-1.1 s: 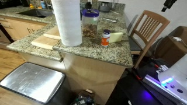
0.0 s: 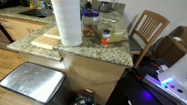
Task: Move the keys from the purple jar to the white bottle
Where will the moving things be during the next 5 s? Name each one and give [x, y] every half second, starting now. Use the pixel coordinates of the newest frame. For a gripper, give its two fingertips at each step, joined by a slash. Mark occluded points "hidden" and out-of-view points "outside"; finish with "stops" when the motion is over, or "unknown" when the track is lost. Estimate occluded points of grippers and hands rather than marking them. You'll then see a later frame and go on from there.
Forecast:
gripper: outside [136, 10]/[134, 12] [122, 5]/[118, 5] [116, 4]/[112, 4] [104, 7]/[99, 9] [103, 7]/[97, 9] [98, 9]/[92, 12] [95, 9]/[89, 12] [92, 9]/[89, 11] [92, 9]/[92, 9] outside

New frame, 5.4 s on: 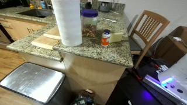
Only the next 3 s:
bunch of keys: hidden [119, 13] [117, 21] [112, 26] [107, 28] [107, 30] [107, 31]
gripper: outside [123, 6]/[123, 6] [121, 20]/[121, 20] [115, 25]/[114, 24] [109, 28]/[109, 28] [111, 30]/[110, 30] [113, 29]/[111, 30]

